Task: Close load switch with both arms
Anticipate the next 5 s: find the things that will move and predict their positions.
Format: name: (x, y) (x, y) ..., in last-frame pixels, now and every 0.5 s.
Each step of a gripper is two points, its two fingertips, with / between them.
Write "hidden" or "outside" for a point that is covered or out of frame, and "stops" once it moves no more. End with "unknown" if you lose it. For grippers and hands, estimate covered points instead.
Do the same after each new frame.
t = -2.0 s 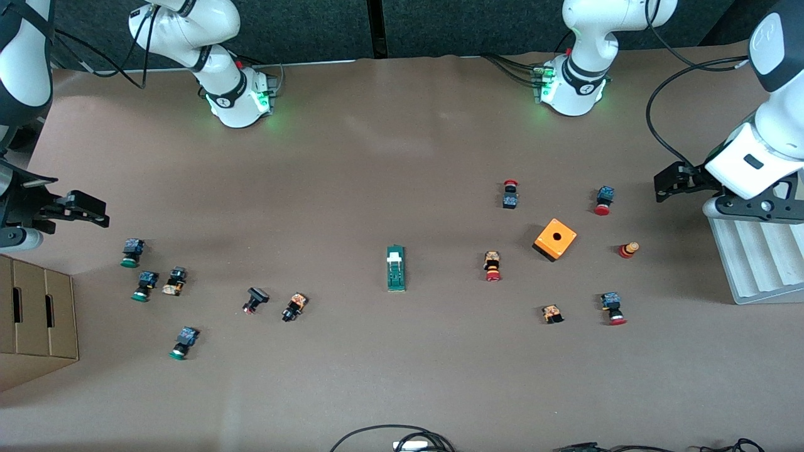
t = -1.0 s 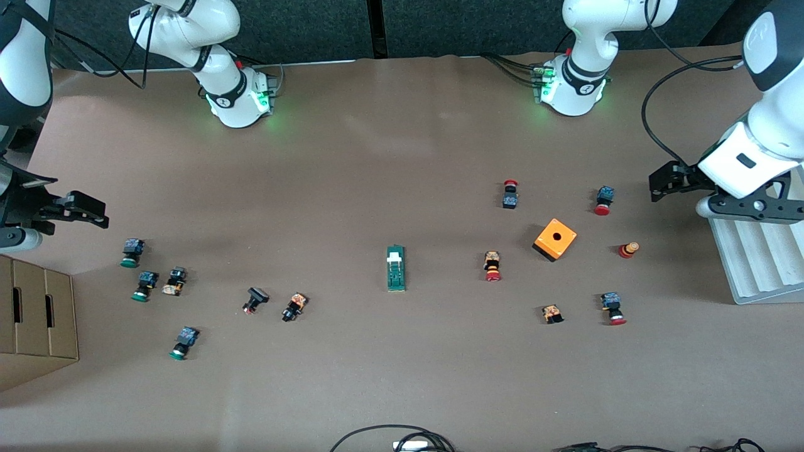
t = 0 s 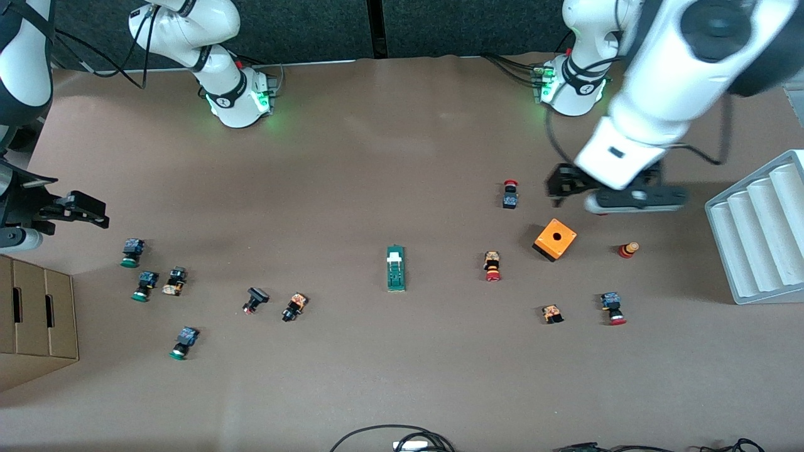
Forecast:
robot's left gripper: (552, 205)/(601, 202) (478, 222)/(523, 220) (418, 224)/(460, 216) (385, 232)/(423, 224) (373, 247)/(407, 244) (376, 252)/(409, 250) (377, 254)/(408, 252) (378, 256)/(407, 255) stops
robot's right gripper: (56, 230)/(106, 224) (56, 230)/(105, 224) (56, 230)/(106, 224) (57, 230)/(106, 224) (57, 230)/(106, 224) (83, 231)/(130, 223) (151, 239)/(194, 234) (246, 242)/(285, 249) (335, 239)/(364, 260) (374, 247)/(392, 275) (389, 252)/(403, 279)

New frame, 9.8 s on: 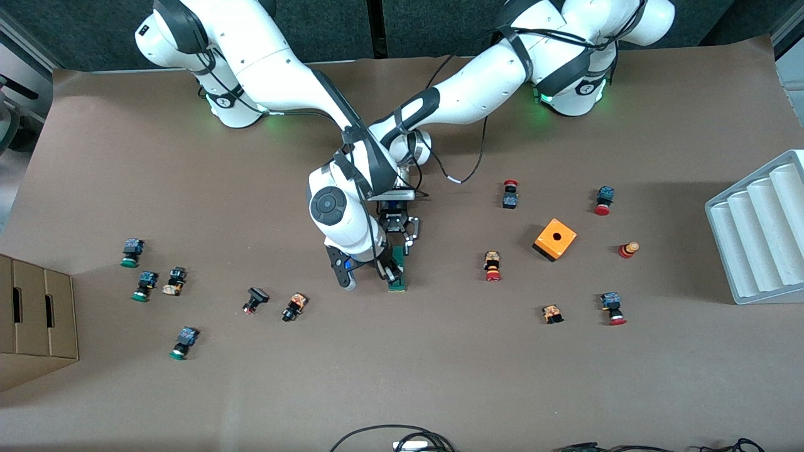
white lever of the green load switch: (394, 267) (394, 269) (394, 271) (394, 273) (395, 277) (396, 282) stops
robot's right gripper: (394, 266)/(398, 275) (394, 267)/(397, 274) (394, 268)/(396, 274) (395, 269)/(397, 276) (394, 274)/(397, 282) (394, 281)/(397, 289) (394, 284)/(397, 292) (394, 284)/(397, 293) (385, 280)/(393, 300) (330, 267)/(351, 297) (209, 244)/(240, 262)

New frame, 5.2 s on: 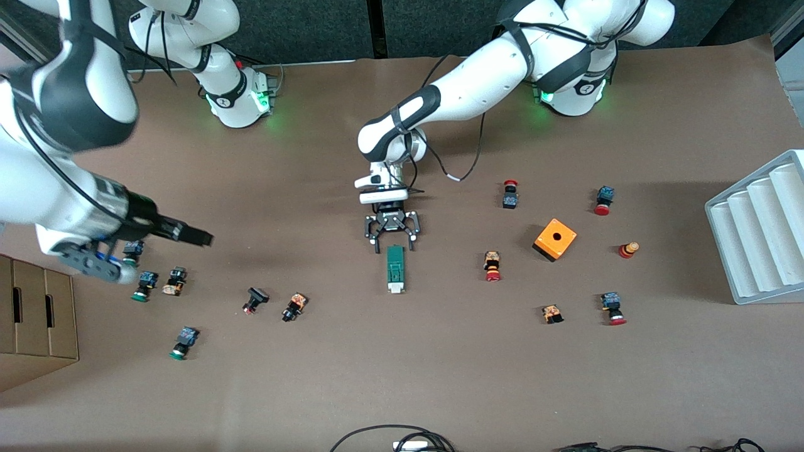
robot's left gripper: (379, 255)/(410, 252) (376, 249)/(407, 245) (380, 241)/(410, 240) (398, 238)/(432, 246) (435, 225)/(475, 241) (509, 218)/(557, 232) (577, 211)/(629, 223) (646, 196)/(697, 201) (663, 192)/(712, 194) stops
robot's right gripper: (175, 229)/(210, 241) (115, 210)/(155, 210) (97, 215)/(141, 210) (79, 216)/(126, 212) (85, 217)/(133, 211) (82, 219)/(131, 213) (89, 219)/(138, 212) stops

